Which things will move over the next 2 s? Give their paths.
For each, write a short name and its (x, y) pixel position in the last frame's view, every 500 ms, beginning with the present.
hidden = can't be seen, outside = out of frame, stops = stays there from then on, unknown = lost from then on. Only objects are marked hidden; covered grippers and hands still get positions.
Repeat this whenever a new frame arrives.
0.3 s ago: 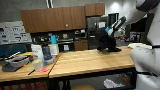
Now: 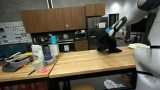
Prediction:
black cloth: (108, 45) (108, 49) (107, 50) stops

